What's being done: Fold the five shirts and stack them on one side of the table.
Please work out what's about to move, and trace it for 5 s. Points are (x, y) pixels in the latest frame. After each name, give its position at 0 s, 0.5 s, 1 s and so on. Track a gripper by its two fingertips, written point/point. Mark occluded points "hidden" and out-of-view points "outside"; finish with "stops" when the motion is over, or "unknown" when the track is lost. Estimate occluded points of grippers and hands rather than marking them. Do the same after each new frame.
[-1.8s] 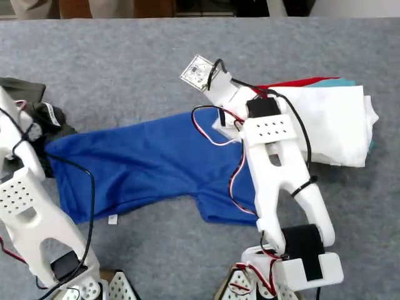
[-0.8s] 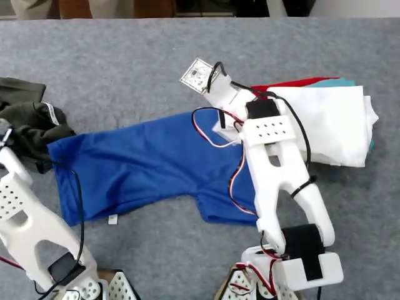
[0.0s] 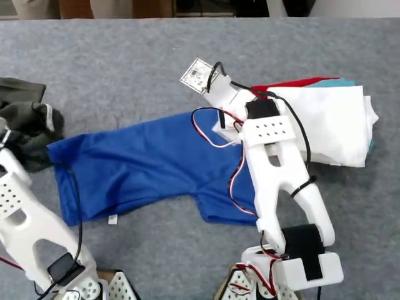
dark green shirt: (27, 126) (19, 111) (19, 119) stops
left gripper: (10, 144)/(15, 142) outside outside (49, 136)/(54, 134) (62, 145)/(68, 144) (63, 154)/(68, 153) (66, 171)/(72, 170) (76, 207)/(81, 206) (70, 210)/(76, 209) (74, 192)/(79, 191) (72, 189)/(78, 188)
right gripper: (241, 145)/(245, 141) (241, 146)/(245, 142) (240, 142)/(244, 139) (229, 124)/(234, 121) (236, 116)/(241, 113) (242, 118)/(247, 115) (246, 125)/(251, 122) (247, 150)/(252, 147) (256, 152)/(261, 149) (246, 153)/(251, 150) (253, 158)/(258, 155)

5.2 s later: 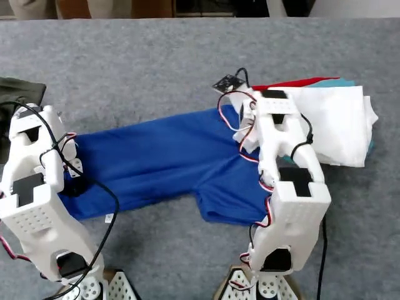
left gripper: (69, 195)/(75, 194) (65, 183)/(71, 181) (77, 210)/(82, 208) (74, 222)/(80, 221) (64, 217)/(70, 215) (45, 217)/(53, 213) (36, 217)/(44, 212) (38, 217)/(46, 213) (36, 217)/(44, 213) (32, 215)/(40, 210) (31, 213)/(38, 208)
right gripper: (261, 161)/(266, 158) (259, 159)/(264, 156) (266, 188)/(271, 184) (277, 209)/(282, 205) (284, 210)/(290, 203) (265, 222)/(267, 203) (252, 230)/(252, 205) (248, 230)/(248, 209) (245, 220)/(245, 209) (235, 187)/(235, 181) (224, 151)/(224, 146)

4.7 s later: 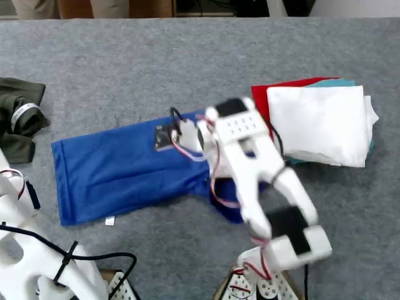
left gripper: (31, 213)/(38, 208) (31, 213)/(38, 208) (31, 213)/(38, 208) (31, 213)/(38, 208) (31, 213)/(38, 208) (31, 213)/(38, 208) (31, 213)/(38, 208) (31, 213)/(38, 208) (31, 213)/(38, 208) (22, 208)/(29, 202) (21, 205)/(29, 201)
right gripper: (229, 169)/(229, 164) (220, 140)/(221, 135) (224, 129)/(225, 119) (231, 145)/(232, 135) (238, 166)/(239, 158) (248, 131)/(249, 125) (249, 137)/(250, 131) (211, 166)/(212, 159) (203, 143)/(204, 137) (231, 128)/(233, 122) (231, 146)/(235, 140)

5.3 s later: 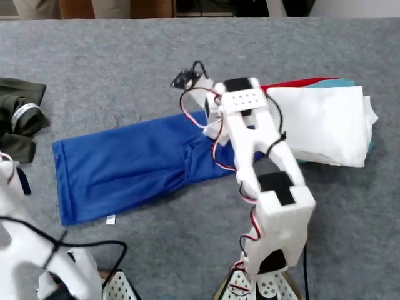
blue shirt: (160, 159) (160, 159) (160, 159) (160, 159) (159, 158) (159, 158) (147, 156) (146, 154) (159, 151) (172, 148) (178, 148)
left gripper: (21, 199)/(29, 194) (22, 180)/(41, 175) (33, 181)/(54, 176) (45, 181)/(67, 176) (50, 181)/(74, 176) (50, 181)/(75, 178) (48, 168)/(61, 165) (67, 155)/(72, 153) (115, 143)/(121, 142) (163, 131)/(169, 132) (192, 126)/(200, 128)
right gripper: (233, 148)/(238, 143) (282, 124)/(287, 119) (282, 124)/(287, 120) (282, 125)/(287, 121) (282, 125)/(287, 121) (282, 125)/(287, 121) (289, 123)/(294, 119) (303, 126)/(308, 122) (327, 134)/(333, 130) (352, 143)/(358, 139) (362, 146)/(367, 142)

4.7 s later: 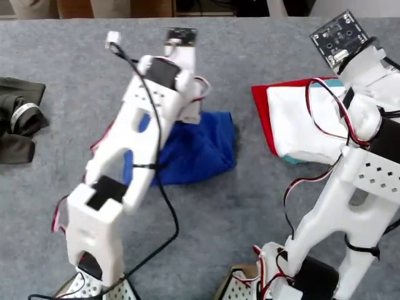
blue shirt: (177, 147) (179, 148) (180, 150) (181, 151) (181, 151) (181, 151) (181, 152) (181, 153) stops
left gripper: (182, 126)/(189, 127) (198, 127)/(208, 128) (213, 127)/(226, 128) (121, 117)/(135, 112) (55, 151)/(68, 143) (40, 178)/(52, 170) stops
right gripper: (362, 146)/(367, 142) (362, 146)/(367, 142) (362, 146)/(367, 142) (279, 138)/(285, 133) (216, 134)/(225, 127) (205, 139)/(213, 134) (213, 148)/(218, 144) (224, 155)/(229, 150) (218, 152)/(223, 148) (231, 169)/(236, 166) (247, 175)/(252, 171)

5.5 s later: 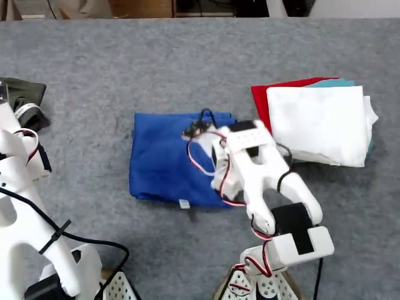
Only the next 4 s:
blue shirt: (184, 159) (183, 158) (184, 159) (185, 155) (176, 151) (176, 151) (176, 151) (175, 151) (173, 149)
left gripper: (39, 179)/(50, 171) (44, 177)/(56, 169) (125, 137)/(138, 133) (136, 127)/(146, 126) (117, 119)/(126, 116) (121, 118)/(132, 115) (117, 143)/(129, 142) (97, 159)/(111, 159) (86, 161)/(102, 163)
right gripper: (234, 201)/(240, 197) (244, 171)/(250, 167) (239, 132)/(245, 128) (240, 122)/(246, 118) (248, 115)/(254, 111) (248, 130)/(256, 126) (228, 164)/(244, 162) (207, 168)/(234, 166) (202, 160)/(223, 158)

